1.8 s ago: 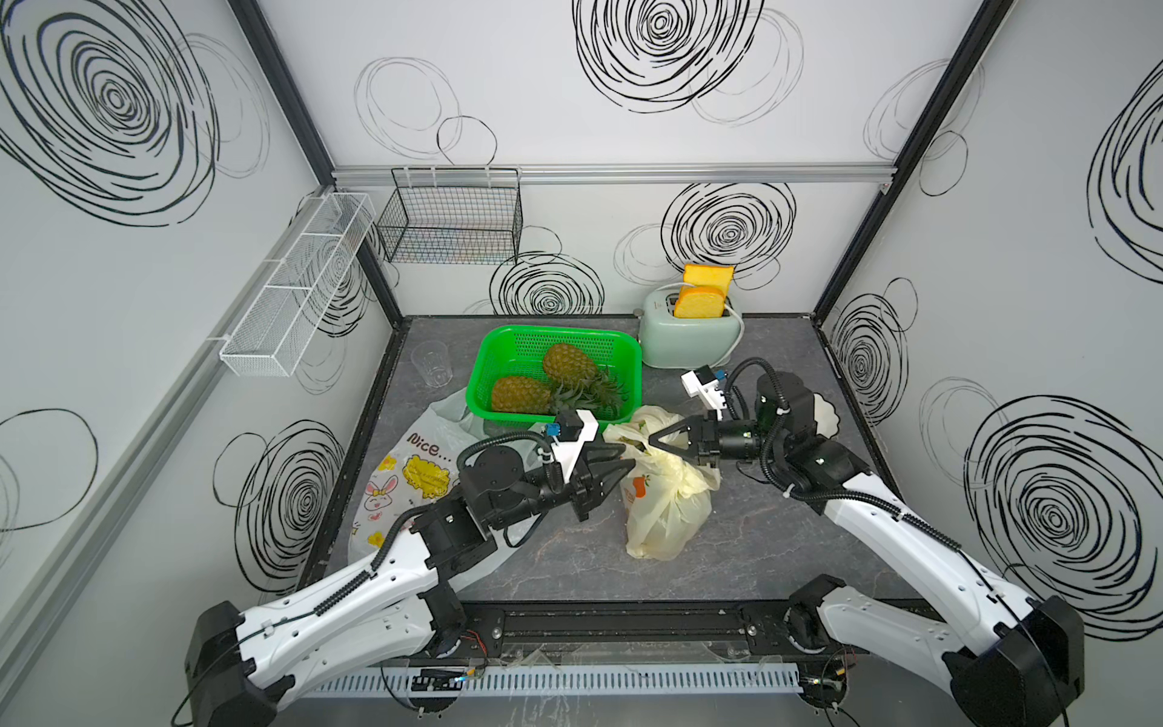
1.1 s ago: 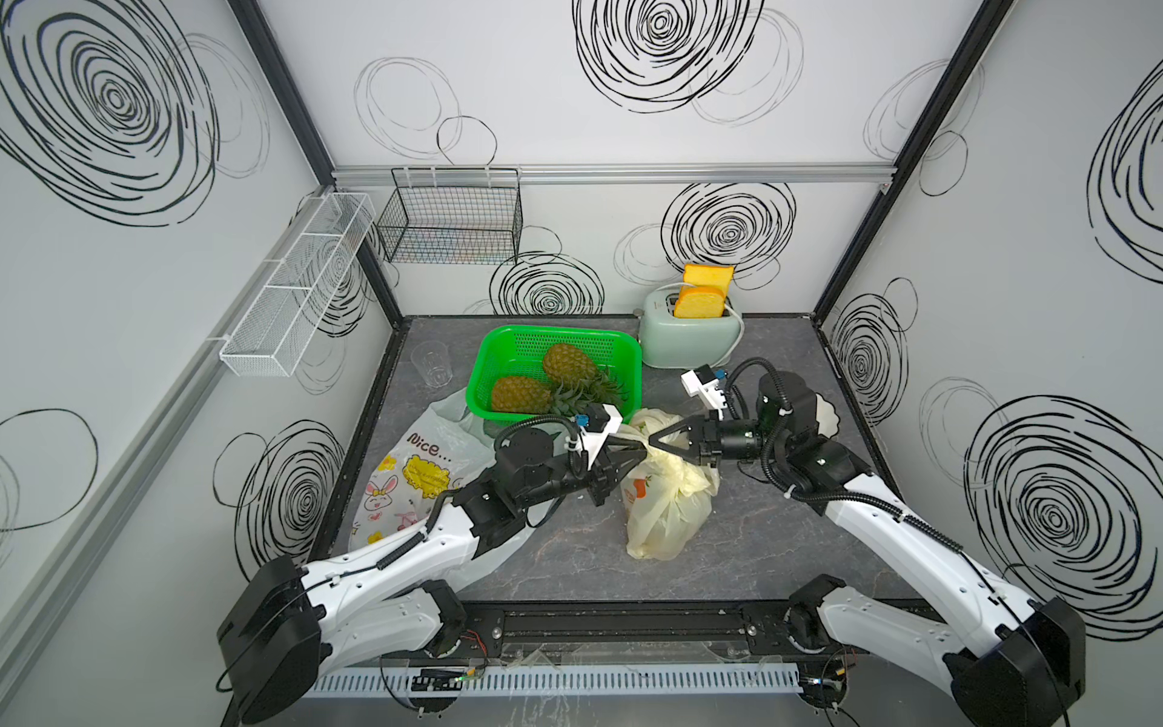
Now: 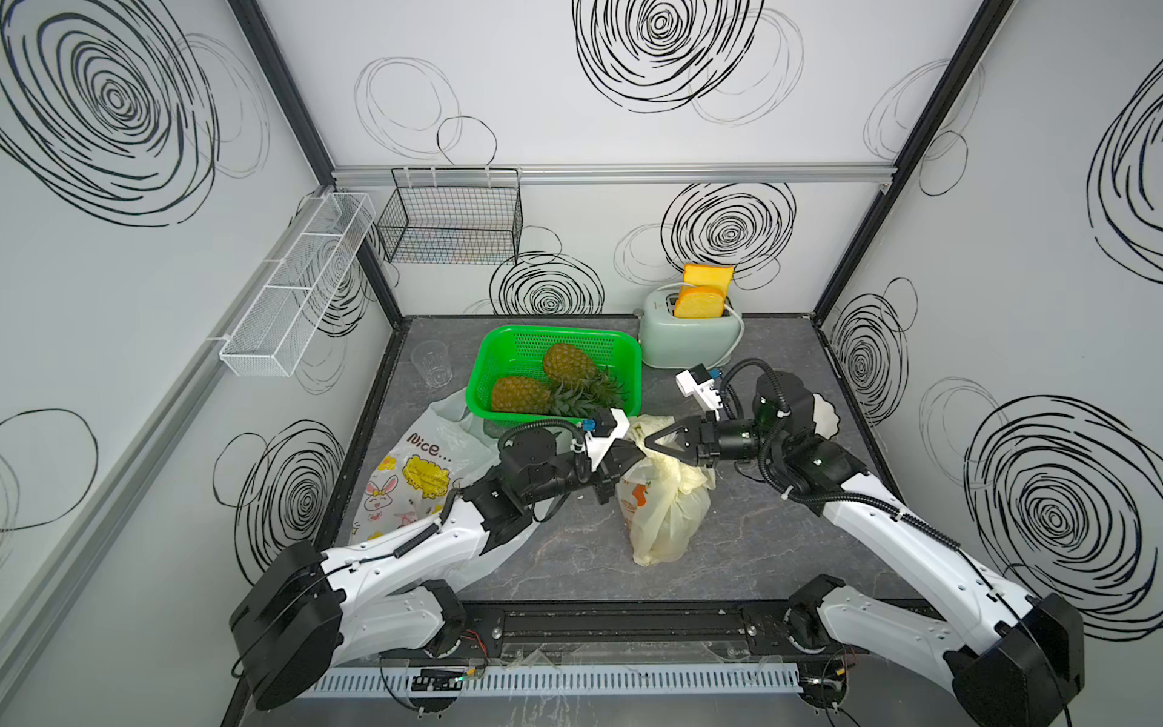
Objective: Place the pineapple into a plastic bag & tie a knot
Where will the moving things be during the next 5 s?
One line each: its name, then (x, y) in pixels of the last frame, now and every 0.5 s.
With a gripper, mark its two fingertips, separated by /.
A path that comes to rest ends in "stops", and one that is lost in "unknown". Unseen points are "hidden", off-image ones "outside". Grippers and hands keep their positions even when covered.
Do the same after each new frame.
yellow plastic bag: (665, 493) (661, 491) (660, 491) (658, 491) (656, 491) (652, 504) (642, 514) (630, 514) (625, 514) stops
left gripper: (640, 447)/(645, 456) (636, 449)/(642, 456) (634, 453)/(640, 460) (634, 453)/(640, 460) (625, 446)/(629, 453) (617, 469)/(620, 479) (606, 470)/(609, 479) (588, 465)/(591, 472) (567, 474)/(569, 480) (551, 482)/(552, 487) (549, 485)/(551, 491)
right gripper: (645, 440)/(647, 445) (651, 431)/(652, 436) (683, 458)/(685, 463) (674, 489)/(676, 494) (678, 475)/(680, 481) (680, 473)/(681, 479) (682, 472)/(684, 477) (685, 469)/(686, 475) (692, 473)/(694, 478) (703, 480)/(705, 485) (712, 483)/(714, 489)

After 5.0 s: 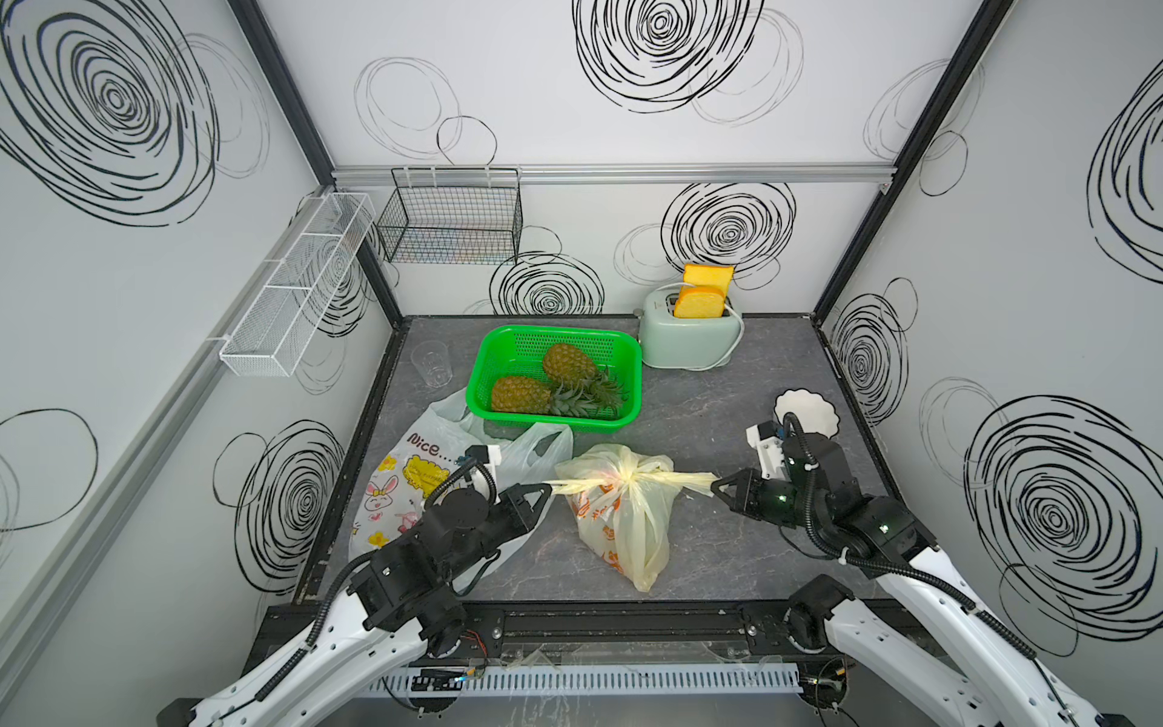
yellow plastic bag: (622, 511) (622, 511) (598, 520) (602, 522) (602, 522) (703, 461) (769, 418) (747, 383) (765, 374) stops
left gripper: (549, 485)/(551, 491) (545, 485)/(547, 491) (531, 474)/(534, 482) (531, 462)/(536, 471) (496, 451)/(503, 462) (498, 446)/(506, 457) (505, 443)/(511, 454) (509, 442)/(514, 453) (514, 442)/(520, 454) (527, 438)/(531, 458) (542, 440)/(543, 463)
right gripper: (712, 483)/(714, 489) (712, 485)/(714, 491) (685, 433)/(709, 467) (561, 416)/(580, 476) (560, 451)/(580, 482) (684, 402)/(691, 426) (767, 362)/(765, 380) (758, 333)/(756, 351) (761, 322)/(761, 340) (741, 311)/(738, 334) (757, 293)/(754, 322)

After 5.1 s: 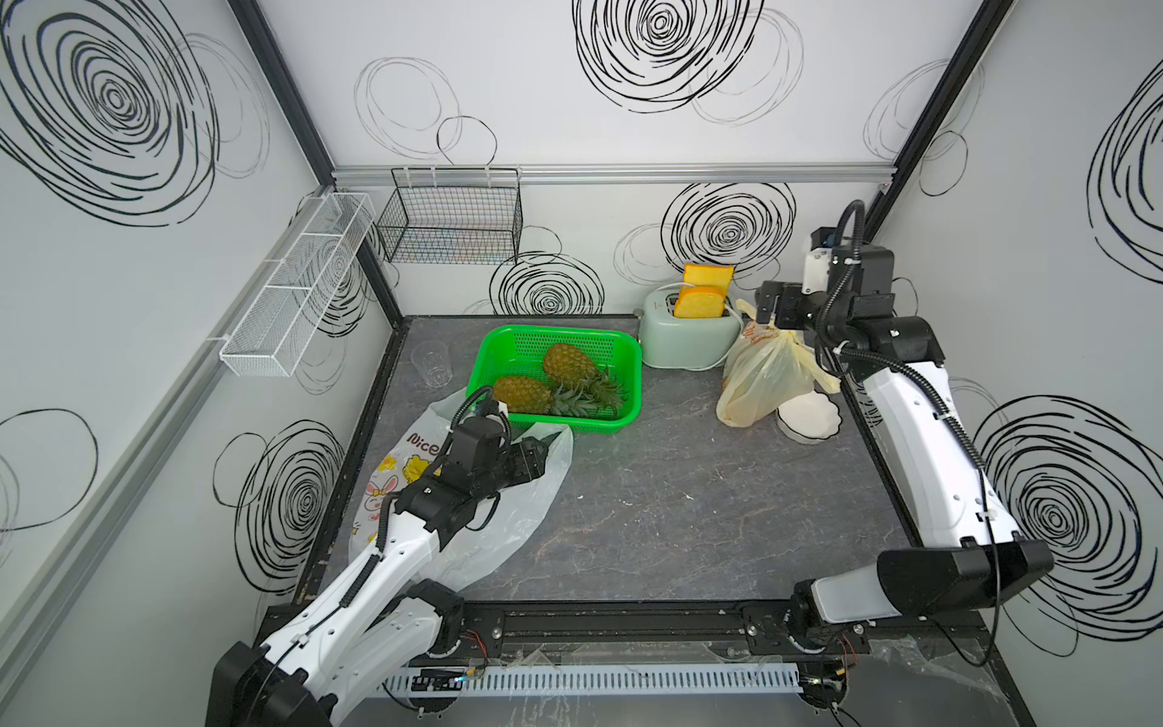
white printed plastic bag: (451, 493) (451, 493) (451, 493) (452, 492) (456, 491) (456, 490) (459, 496) (468, 513) stops
left gripper: (545, 440)/(545, 463) (574, 456)/(572, 483) (579, 441)/(577, 471) (574, 441)/(572, 470) (567, 461)/(569, 480) (566, 466)/(572, 480) (554, 459)/(564, 471) (527, 435)/(537, 451) (509, 427)/(519, 448) (502, 452)/(510, 474) (485, 457)/(493, 479)
right gripper: (760, 289)/(758, 320) (649, 414)/(661, 440) (665, 405)/(679, 434) (667, 405)/(683, 435) (644, 414)/(661, 440) (591, 430)/(604, 449) (562, 449)/(573, 464) (567, 470)/(581, 489) (569, 489)/(582, 508) (562, 504)/(573, 519) (571, 492)/(586, 512)

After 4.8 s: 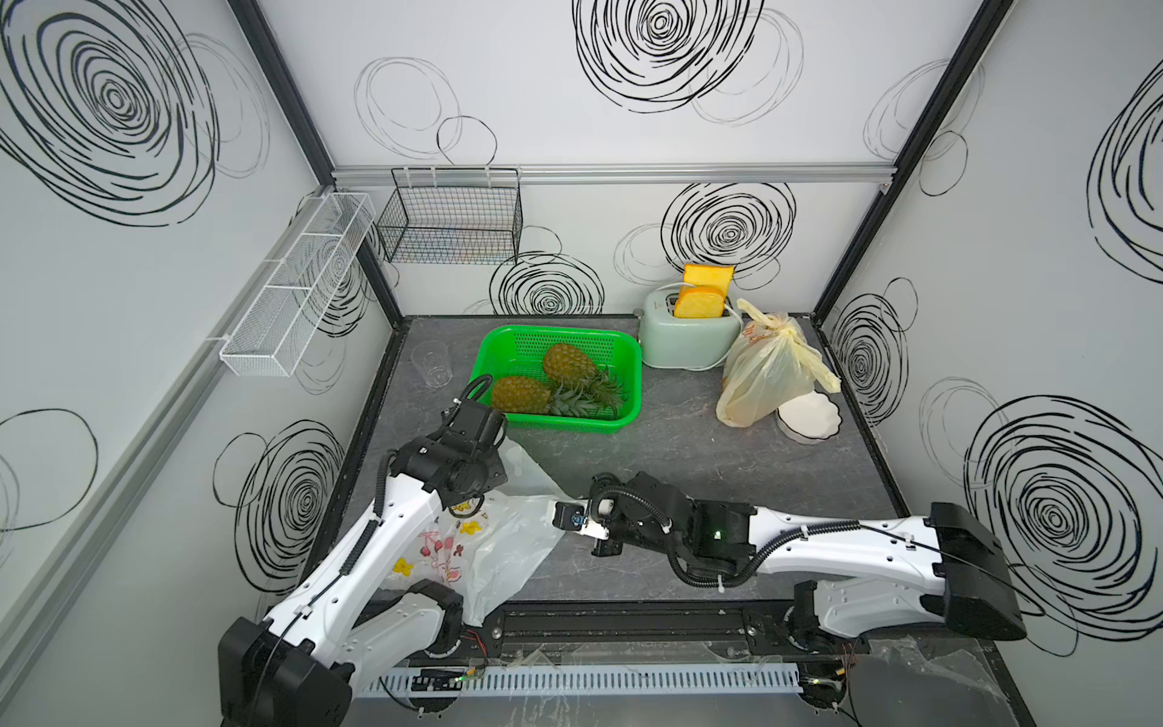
white printed plastic bag: (472, 525) (470, 506) (469, 491) (467, 490) (466, 489) (466, 489) (472, 488) (479, 487) (491, 487) (506, 477) (499, 487)
left gripper: (498, 456)/(505, 478) (467, 458)/(476, 481) (442, 458)/(453, 482) (445, 450)/(454, 472) (448, 443)/(455, 462) (450, 435)/(456, 453) (449, 429)/(454, 444) (447, 423)/(453, 436) (456, 427)/(461, 437) (462, 417)/(466, 428) (463, 410)/(468, 420)
right gripper: (560, 511)/(571, 525) (587, 464)/(609, 491) (604, 428)/(634, 463) (580, 431)/(606, 459) (557, 434)/(577, 455) (539, 439)/(556, 455) (546, 451)/(562, 469) (553, 463)/(569, 483) (560, 445)/(574, 461) (598, 451)/(618, 479) (608, 466)/(633, 495)

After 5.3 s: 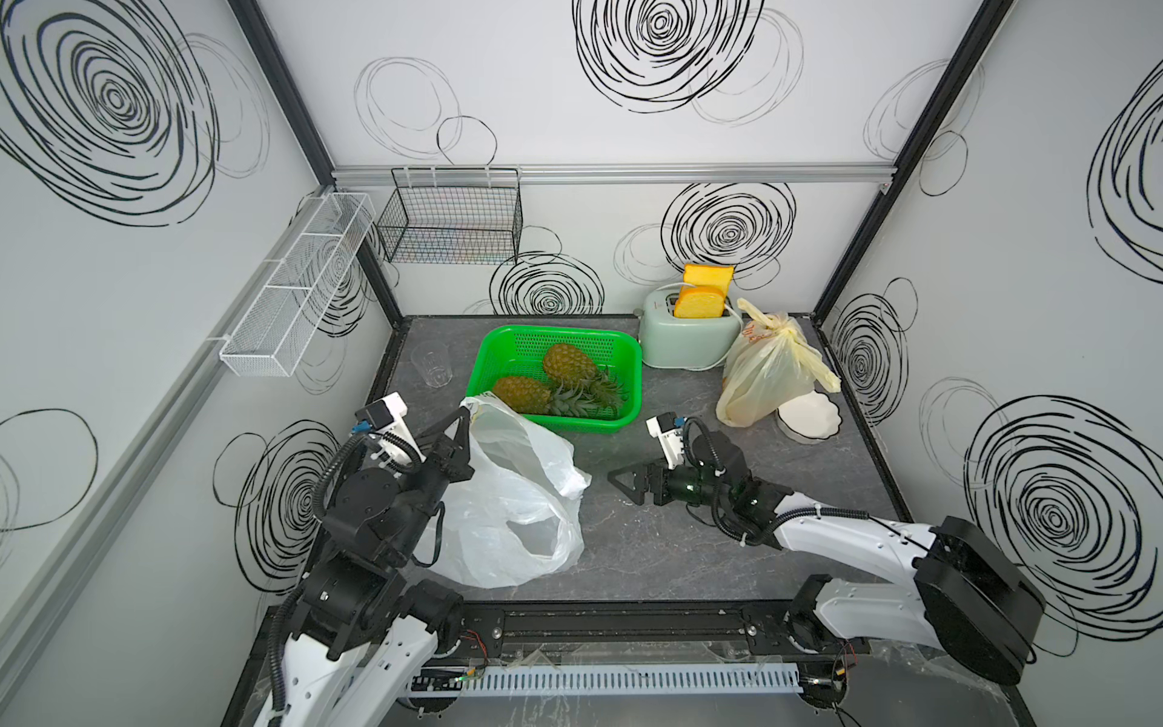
white printed plastic bag: (492, 496) (503, 480) (514, 470) (516, 464) (516, 458) (515, 455) (513, 455) (511, 456) (496, 475) (482, 494) (469, 492)
left gripper: (463, 407)/(469, 416) (459, 399)/(464, 409) (465, 413)/(471, 422) (482, 424)/(486, 435) (501, 434)/(504, 447) (506, 440)/(508, 455) (489, 442)/(492, 458) (472, 443)/(476, 460) (466, 438)/(471, 455) (459, 433)/(465, 449) (439, 415)/(447, 432)
right gripper: (609, 474)/(636, 502) (592, 487)/(612, 516) (584, 458)/(600, 479) (576, 447)/(589, 463) (567, 441)/(579, 455) (561, 438)/(572, 451) (558, 439)/(569, 452) (556, 440)/(567, 453) (573, 418)/(586, 434) (591, 396)/(605, 415) (588, 384)/(602, 405)

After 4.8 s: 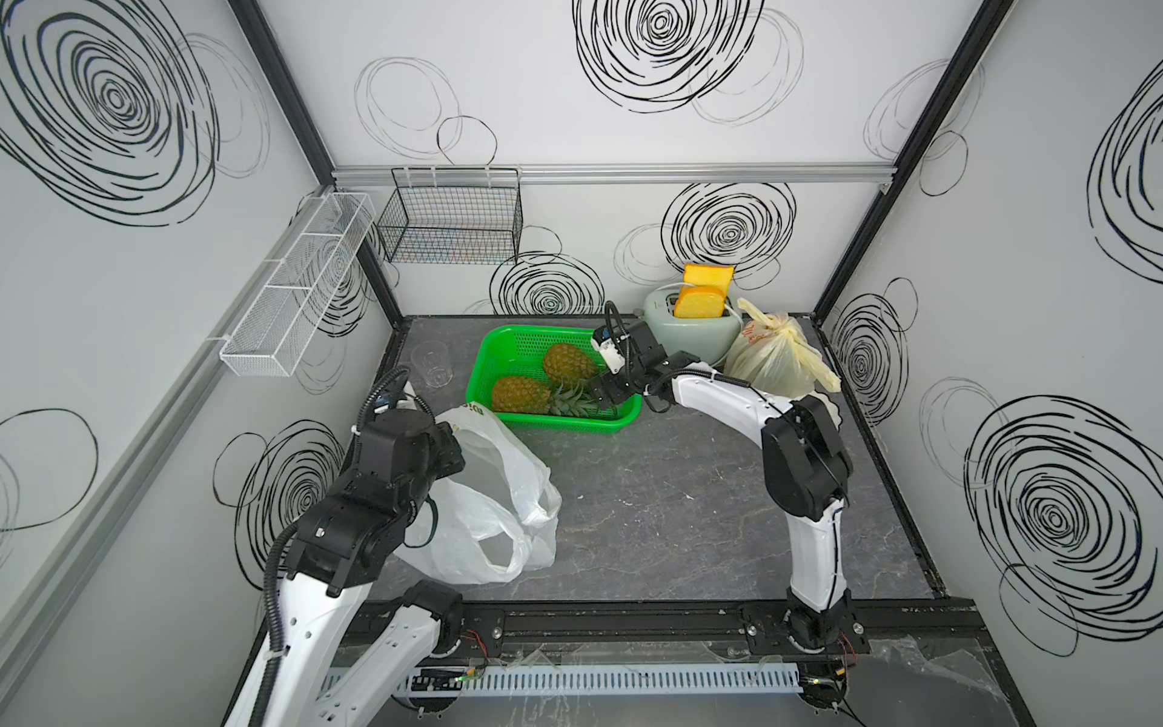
white printed plastic bag: (474, 498) (462, 483) (459, 474) (475, 480) (490, 485) (498, 484) (501, 484) (496, 496) (483, 509) (492, 514) (505, 518)
pineapple: (580, 373) (579, 373) (578, 373) (580, 355) (596, 358) (638, 458) (627, 553) (574, 509) (540, 491) stops
left gripper: (449, 425)/(456, 442) (429, 401)/(438, 418) (433, 387)/(442, 405) (447, 409)/(456, 426) (467, 429)/(475, 445) (476, 433)/(482, 449) (485, 437)/(490, 453) (509, 454)/(509, 465) (516, 465)/(516, 474) stops
right gripper: (592, 383)/(605, 405) (583, 386)/(597, 405) (580, 386)/(595, 404) (584, 372)/(599, 388) (604, 383)/(623, 394) (648, 487)/(671, 480) (643, 579)/(667, 557) (592, 542)/(614, 522) (541, 513)/(563, 496) (540, 503)/(560, 487) (562, 526)/(556, 490)

